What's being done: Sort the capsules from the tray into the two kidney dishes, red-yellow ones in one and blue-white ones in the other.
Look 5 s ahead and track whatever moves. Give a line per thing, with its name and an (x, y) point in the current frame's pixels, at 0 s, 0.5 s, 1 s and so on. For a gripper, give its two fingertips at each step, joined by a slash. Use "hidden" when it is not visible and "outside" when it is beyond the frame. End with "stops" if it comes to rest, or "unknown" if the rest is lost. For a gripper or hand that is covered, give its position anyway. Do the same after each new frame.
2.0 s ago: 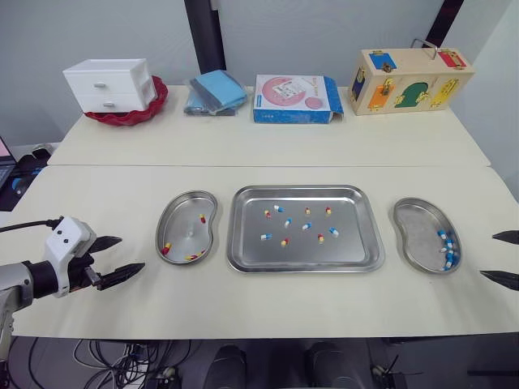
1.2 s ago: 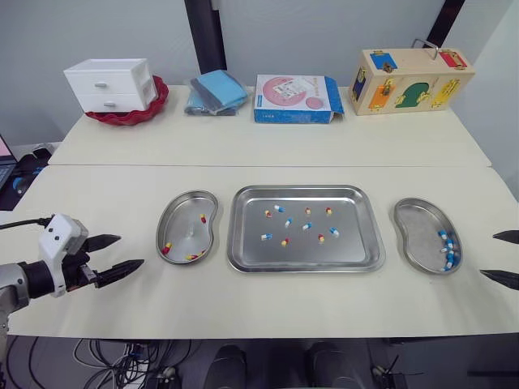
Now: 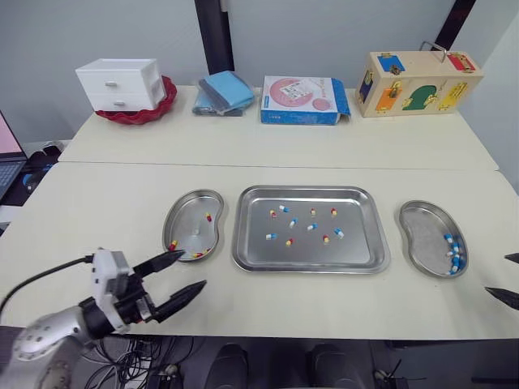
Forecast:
blue-white capsule: (271, 237) (271, 237) (271, 237) (270, 236) (271, 236) (270, 236) (269, 235) (290, 232) (366, 226) hidden hidden
left gripper: (186, 251)/(207, 281) (230, 253)/(251, 289) (226, 249)/(250, 281) (228, 247)/(251, 280) (227, 248)/(251, 281) (226, 251)/(251, 284) (225, 253)/(249, 287) (230, 256)/(250, 293) (243, 260)/(257, 305) (234, 255)/(249, 297) (224, 250)/(241, 289)
right gripper: (504, 257)/(484, 287) (517, 298)/(504, 343) (463, 280)/(450, 323) (359, 242)/(355, 272) (290, 220)/(289, 244) (269, 223)/(267, 244) (266, 231)/(264, 237) (288, 228)/(286, 233) (369, 221)/(366, 228) (400, 221)/(386, 234) (431, 221)/(407, 239)

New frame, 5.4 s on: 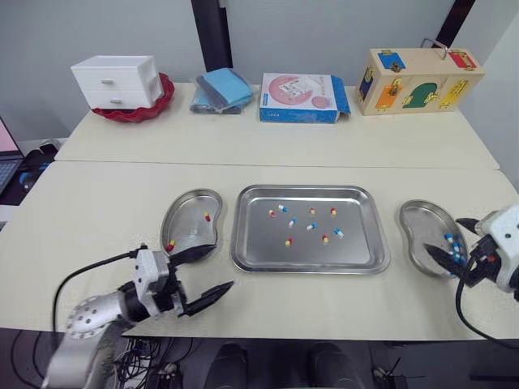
red-yellow capsule: (272, 213) (272, 213) (271, 215) (271, 215) (273, 214) (272, 214) (271, 215) (271, 215) (272, 215) (272, 216) (245, 212)
left gripper: (217, 246)/(234, 282) (112, 271)/(143, 286) (106, 281)/(136, 297) (110, 283)/(140, 299) (151, 249)/(181, 271) (216, 213)/(237, 234) (255, 200)/(271, 218) (268, 202)/(282, 220) (273, 206)/(284, 220) (272, 211)/(279, 218) (245, 208)/(248, 213)
right gripper: (455, 220)/(423, 244) (460, 261)/(431, 291) (505, 272)/(478, 301) (435, 268)/(412, 302) (389, 263)/(369, 298) (366, 262)/(346, 296) (360, 260)/(337, 292) (356, 255)/(330, 286) (355, 252)/(329, 284) (357, 252)/(332, 284) (346, 252)/(328, 289)

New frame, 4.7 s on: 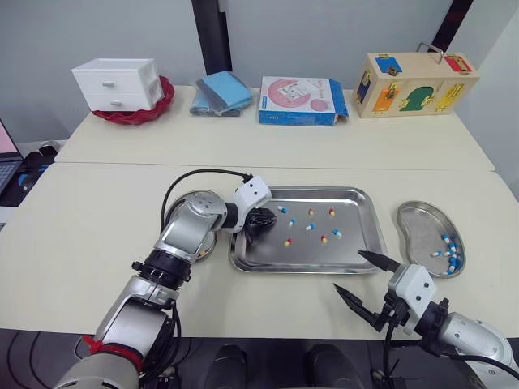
red-yellow capsule: (272, 216) (227, 209) (183, 224) (187, 254) (187, 253) (187, 253) (189, 252) (186, 254) hidden hidden hidden
left gripper: (272, 212)/(277, 218) (227, 206)/(230, 209) (184, 222)/(186, 224) (170, 208)/(197, 230) (139, 237)/(167, 258) (114, 278)/(144, 297) (114, 274)/(145, 293) (125, 278)/(153, 299) (185, 257)/(208, 277) (245, 235)/(263, 254) (281, 222)/(296, 240)
right gripper: (358, 251)/(333, 284) (338, 252)/(324, 293) (315, 249)/(306, 295) (313, 246)/(303, 291) (366, 243)/(349, 283) (481, 268)/(458, 299) (482, 270)/(460, 301) (460, 271)/(440, 306) (419, 272)/(400, 308) (378, 273)/(360, 310) (361, 274)/(342, 310)

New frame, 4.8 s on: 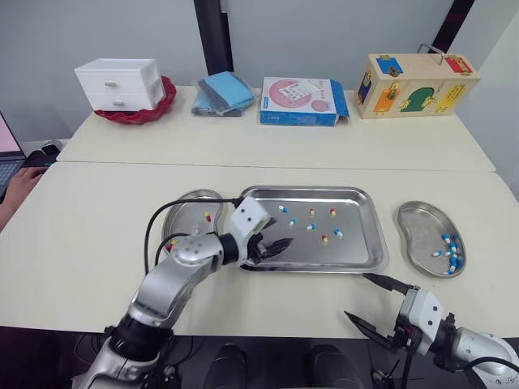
red-yellow capsule: (289, 242) (289, 242) (290, 242) (284, 242) (222, 234) (188, 235) (178, 241) hidden hidden (176, 249) (177, 248)
left gripper: (277, 220)/(293, 239) (286, 226)/(299, 242) (290, 236)/(297, 243) (284, 237)/(288, 242) (222, 230)/(225, 233) (189, 228)/(193, 232) (177, 216)/(191, 226) (170, 211)/(194, 230) (161, 217)/(189, 239) (151, 230)/(179, 252) (119, 260)/(150, 279)
right gripper: (362, 275)/(344, 311) (359, 271)/(340, 307) (357, 265)/(336, 301) (359, 264)/(339, 300) (337, 260)/(326, 305) (310, 253)/(305, 302) (307, 243)/(299, 292) (308, 242)/(300, 290) (319, 240)/(310, 286) (336, 238)/(326, 282) (421, 253)/(404, 290)

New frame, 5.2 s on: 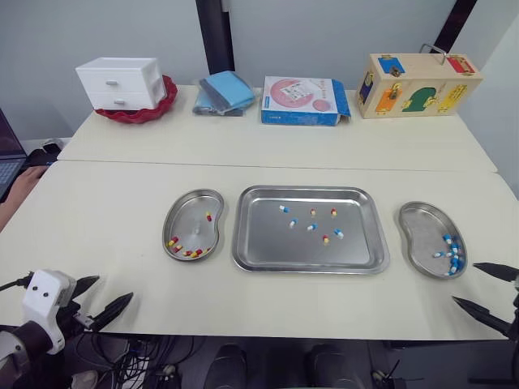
blue-white capsule: (293, 223) (292, 223) (290, 223) (291, 223) (291, 223) (292, 223) (294, 222) (325, 221) (395, 225) (442, 239) (425, 261)
left gripper: (100, 276)/(133, 293) (138, 268)/(166, 294) (214, 252)/(236, 290) (222, 254)/(243, 290) (226, 251)/(248, 286) (230, 248)/(252, 283) (233, 248)/(256, 283) (242, 256)/(259, 297) (255, 264)/(264, 314) (260, 262)/(268, 313) (243, 259)/(256, 305)
right gripper: (473, 264)/(452, 297) (476, 268)/(454, 299) (454, 291)/(435, 327) (381, 267)/(365, 305) (347, 248)/(334, 276) (314, 230)/(304, 248) (294, 218)/(289, 228) (324, 217)/(320, 224) (394, 221)/(389, 228) (449, 229)/(441, 234) (463, 227)/(429, 242)

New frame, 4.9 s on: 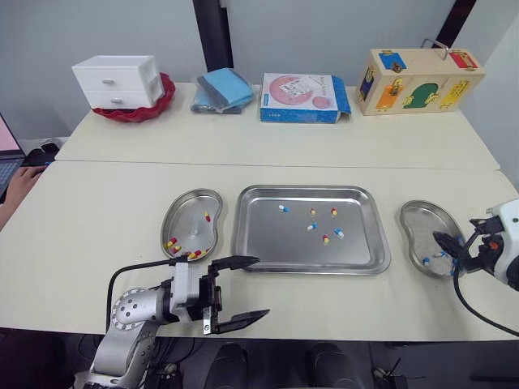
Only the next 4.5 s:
blue-white capsule: (283, 208) (283, 208) (284, 209) (285, 209) (285, 209) (285, 209) (286, 209) (287, 208) (288, 207) (394, 228)
left gripper: (260, 259)/(270, 310) (174, 259)/(200, 286) (137, 280)/(165, 303) (158, 275)/(184, 300) (193, 264)/(217, 292) (228, 253)/(249, 284) (232, 252)/(253, 287) (237, 252)/(257, 289) (242, 251)/(261, 291) (256, 254)/(266, 301)
right gripper: (469, 220)/(433, 233) (439, 252)/(411, 280) (456, 274)/(434, 306) (427, 264)/(407, 296) (386, 245)/(368, 277) (345, 227)/(329, 259) (326, 219)/(315, 242) (307, 212)/(300, 226) (288, 204)/(285, 209) (393, 226)/(391, 229)

